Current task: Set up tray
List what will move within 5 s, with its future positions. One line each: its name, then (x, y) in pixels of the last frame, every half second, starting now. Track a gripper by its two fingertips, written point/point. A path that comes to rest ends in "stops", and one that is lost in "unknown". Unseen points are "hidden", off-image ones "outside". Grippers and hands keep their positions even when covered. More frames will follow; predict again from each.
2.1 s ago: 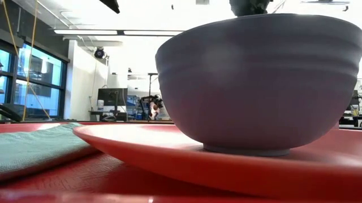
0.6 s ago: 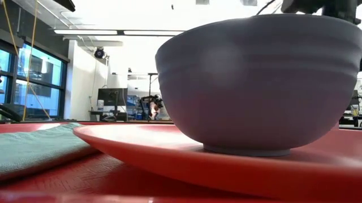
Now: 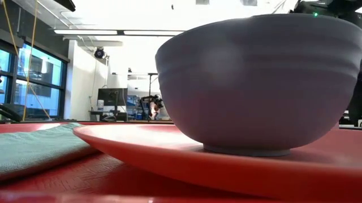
robot's right gripper: (323, 131)/(342, 134) (317, 135)/(336, 140) (309, 138)/(329, 144) (303, 140)/(322, 145) (300, 123)/(318, 126) (299, 122)/(315, 124) (297, 130)/(313, 131) (301, 135)/(317, 135) (300, 139)/(317, 140) (302, 147)/(320, 149) (305, 148)/(318, 150)

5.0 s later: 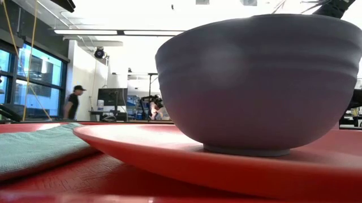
fork with green and white handle: hidden hidden hidden hidden hidden hidden (291, 3) hidden hidden (101, 1) (77, 2)
robot's right gripper: (305, 148)/(318, 150) (304, 148)/(310, 149) (304, 148)/(305, 148) (291, 136)/(291, 136) (303, 103)/(303, 103) (285, 50)/(285, 50) outside outside outside (97, 7)/(97, 7) (57, 4)/(57, 4)

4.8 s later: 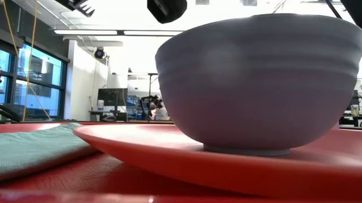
fork with green and white handle: (78, 3) (75, 1) (24, 16) (32, 37) (34, 40) (32, 66) (27, 133) stops
robot's left gripper: (77, 10)/(74, 12) (77, 11)/(74, 11) (77, 11)/(74, 11) (76, 11)/(75, 11) (76, 11)/(74, 11) (76, 11)/(74, 11) (76, 11)/(74, 11) (74, 12)/(71, 11) (72, 14)/(69, 12) (66, 17)/(63, 14) (61, 24)/(61, 17)
robot's right gripper: (70, 14)/(70, 14) outside (38, 49)/(38, 49) (62, 72)/(62, 72) (60, 71)/(60, 71) (52, 65)/(61, 71) (31, 49)/(41, 57) (74, 22)/(80, 28) (205, 21)/(208, 22) (270, 30)/(275, 32) (301, 58)/(306, 60)

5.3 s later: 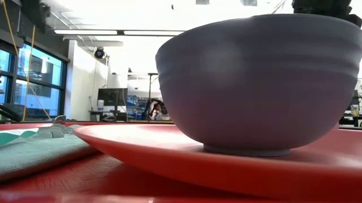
robot's left gripper: (42, 34)/(37, 23) (35, 24)/(34, 4) outside outside outside outside outside (18, 24)/(60, 3) (18, 48)/(61, 31) (1, 96)/(44, 91) (23, 112)/(58, 108)
robot's right gripper: (305, 63)/(310, 64) (298, 64)/(302, 64) (292, 64)/(295, 65) (291, 66)/(293, 66) (282, 65)/(283, 65) (278, 64)/(278, 65) (276, 63)/(276, 64) (275, 61)/(274, 62) (274, 60)/(273, 62) (274, 60)/(273, 62) (277, 60)/(276, 62)

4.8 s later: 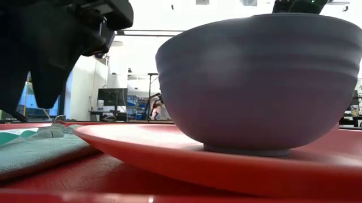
fork with green and white handle: (27, 133) (27, 133) (27, 133) (28, 133) (32, 135) (35, 137) (39, 137) stops
robot's left gripper: (5, 109)/(44, 106) (25, 111)/(58, 109) (15, 91)/(40, 93) (36, 93)/(38, 94) (46, 127)/(47, 127) (62, 127)/(67, 127) (93, 124)/(100, 124) (93, 103)/(104, 102) (66, 96)/(75, 98) (64, 108)/(73, 110) (67, 113)/(75, 116)

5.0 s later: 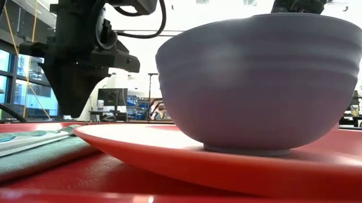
fork with green and white handle: (41, 137) (40, 120) (45, 129) (46, 131) stops
robot's left gripper: (67, 113)/(75, 116) (82, 122)/(90, 125) (96, 118)/(105, 120) (83, 81)/(91, 82) (62, 81)/(68, 80) (49, 97)/(67, 98) (42, 119)/(60, 122) (45, 122)/(56, 124) (43, 129)/(51, 130) (45, 130)/(50, 131) (48, 130)/(49, 130)

